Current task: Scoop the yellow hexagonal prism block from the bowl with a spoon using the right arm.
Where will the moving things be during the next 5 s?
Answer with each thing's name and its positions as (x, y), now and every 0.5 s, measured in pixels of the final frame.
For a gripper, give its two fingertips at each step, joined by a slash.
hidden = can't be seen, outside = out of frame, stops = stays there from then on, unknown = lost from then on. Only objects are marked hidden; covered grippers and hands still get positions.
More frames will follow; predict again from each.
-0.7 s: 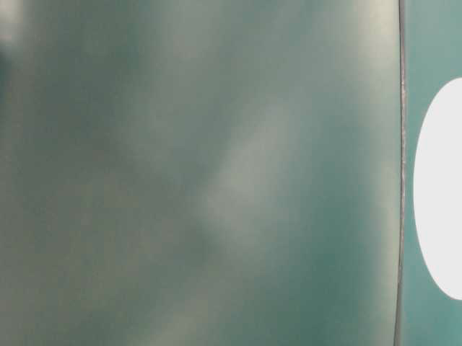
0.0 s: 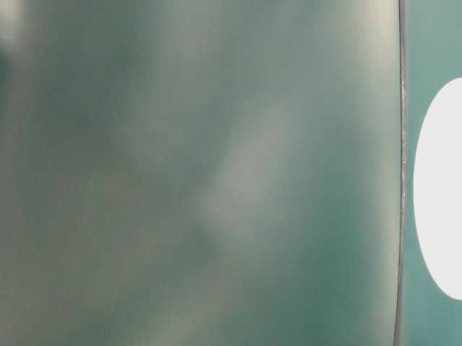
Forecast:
red plastic spoon: hidden hidden hidden hidden hidden hidden hidden hidden (433, 14) (355, 69) (403, 118)
black robot gripper: outside outside outside outside outside outside outside outside outside (325, 49)/(333, 35) (376, 110)/(379, 99)

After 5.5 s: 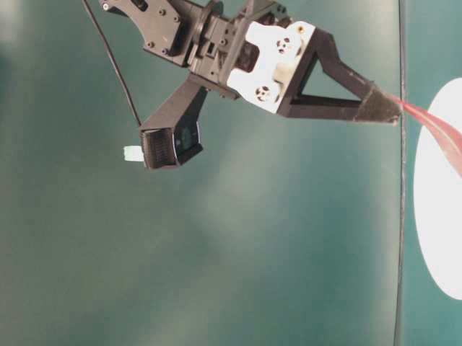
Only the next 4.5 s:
red plastic spoon: (424, 120) (452, 100) (458, 130) (456, 163) (444, 188) (427, 202) (394, 211) (327, 190) (271, 157) (266, 154)
yellow hexagonal prism block: hidden hidden hidden hidden hidden (451, 274) (412, 269) (333, 242) (268, 203) (262, 200)
black robot gripper: (398, 118)/(401, 107) (435, 107)/(437, 97) (446, 139)/(448, 130) (440, 169)/(442, 159) (422, 189)/(424, 179) (402, 199)/(405, 188) (369, 203)/(376, 191) (305, 178)/(315, 165) (249, 142)/(260, 134) (243, 138)/(255, 132)

